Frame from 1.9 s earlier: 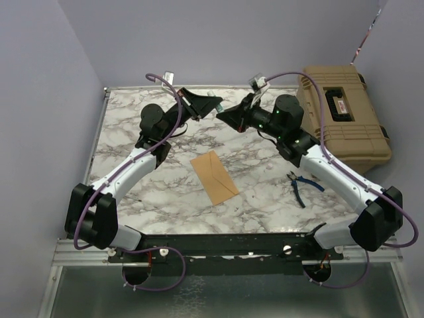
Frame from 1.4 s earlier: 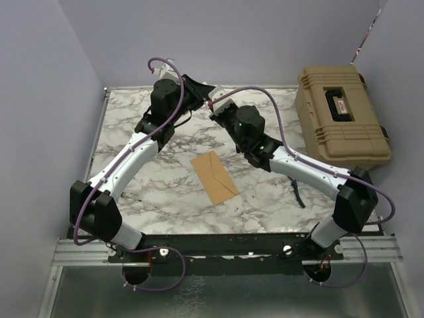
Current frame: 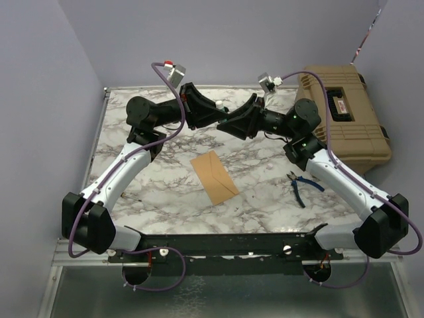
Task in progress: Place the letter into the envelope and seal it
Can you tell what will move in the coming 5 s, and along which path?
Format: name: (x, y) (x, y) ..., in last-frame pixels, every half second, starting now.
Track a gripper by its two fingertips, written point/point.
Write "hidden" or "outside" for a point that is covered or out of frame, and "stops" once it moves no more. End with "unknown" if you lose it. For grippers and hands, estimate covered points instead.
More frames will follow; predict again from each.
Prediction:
green and white glue stick: (222, 110) (219, 106) (217, 105) (217, 109) (218, 113) (220, 117) (212, 113) (204, 109) (206, 108) (212, 108) (215, 106)
robot's left gripper: (228, 110)/(228, 112) (223, 99)/(224, 100) (216, 96)/(217, 95) (219, 101)/(221, 102) (227, 118)/(227, 120) (227, 117)/(228, 119) (209, 96)/(211, 96) (198, 99)/(201, 99) (219, 104)/(221, 105) (221, 104)/(222, 106) (221, 107)/(223, 110)
robot's right gripper: (218, 125)/(219, 120) (216, 113)/(217, 112) (217, 105)/(220, 103) (213, 127)/(224, 112) (220, 135)/(222, 125) (217, 132)/(217, 130) (211, 111)/(213, 109) (206, 123)/(216, 114) (206, 127)/(213, 119) (207, 123)/(209, 121) (206, 120)/(208, 118)

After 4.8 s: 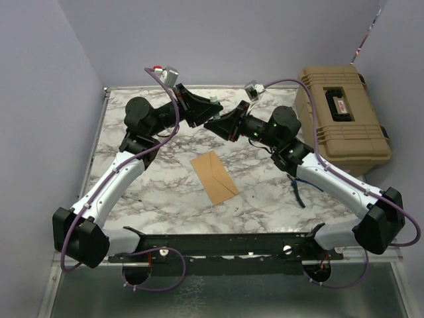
green and white glue stick: (215, 108) (215, 104) (202, 102) (193, 108) (195, 112) (197, 113) (205, 120) (218, 129) (222, 130) (230, 134) (231, 137)
robot's left gripper: (220, 104)/(222, 106) (221, 108)/(222, 109) (203, 106)/(204, 106) (197, 113)/(199, 114) (200, 119)/(201, 119) (201, 118)/(202, 118) (207, 121)/(208, 122) (221, 135)/(222, 136) (225, 135)/(226, 136) (231, 140)/(232, 141) (231, 143)/(232, 145)
robot's right gripper: (206, 122)/(208, 120) (204, 121)/(206, 119) (220, 131)/(232, 127) (257, 155)/(270, 156) (263, 166)/(277, 167) (267, 165)/(273, 165) (262, 154)/(263, 154) (234, 119)/(235, 119) (231, 118)/(231, 118) (234, 123)/(234, 123) (238, 126)/(239, 126)

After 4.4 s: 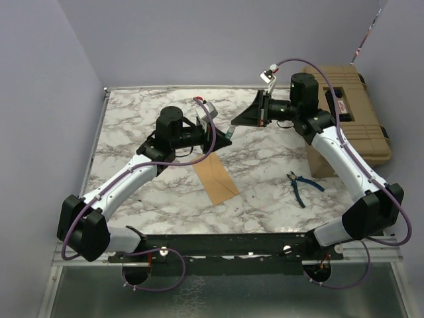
green and white glue stick: (230, 133) (230, 137) (236, 141) (236, 140) (235, 140) (237, 140) hidden hidden hidden hidden hidden
robot's left gripper: (231, 140)/(232, 141) (230, 142)/(231, 144) (236, 148)/(237, 149) (236, 146)/(236, 147) (235, 146)/(236, 147) (236, 147)/(237, 148) (237, 147)/(237, 148) (239, 146)/(239, 148) (236, 153)/(236, 155) (236, 155)/(236, 156) (235, 159)/(236, 161)
robot's right gripper: (233, 123)/(233, 123) (238, 125)/(239, 125) (238, 130)/(239, 130) (241, 129)/(242, 129) (242, 132)/(243, 132) (242, 135)/(243, 135) (244, 139)/(244, 139) (244, 141)/(245, 141) (241, 149)/(242, 149) (240, 150)/(241, 151) (239, 152)/(240, 152)

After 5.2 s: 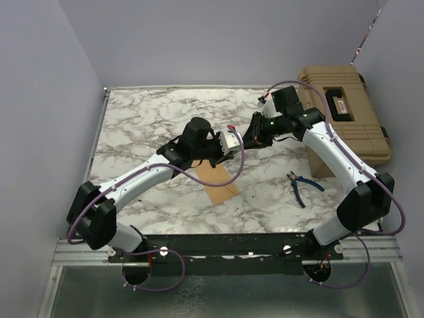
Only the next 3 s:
green and white glue stick: hidden hidden (237, 156) hidden hidden hidden (247, 174)
robot's left gripper: (235, 156)/(235, 157) (241, 158)/(242, 159) (238, 162)/(240, 163) (246, 175)/(247, 175) (244, 178)/(248, 178) (238, 175)/(252, 175) (194, 141)/(220, 140)
robot's right gripper: (238, 147)/(240, 148) (246, 109)/(258, 115) (260, 129)/(274, 135) (266, 140)/(280, 144) (270, 147)/(283, 151) (270, 142)/(287, 147) (280, 138)/(298, 142)

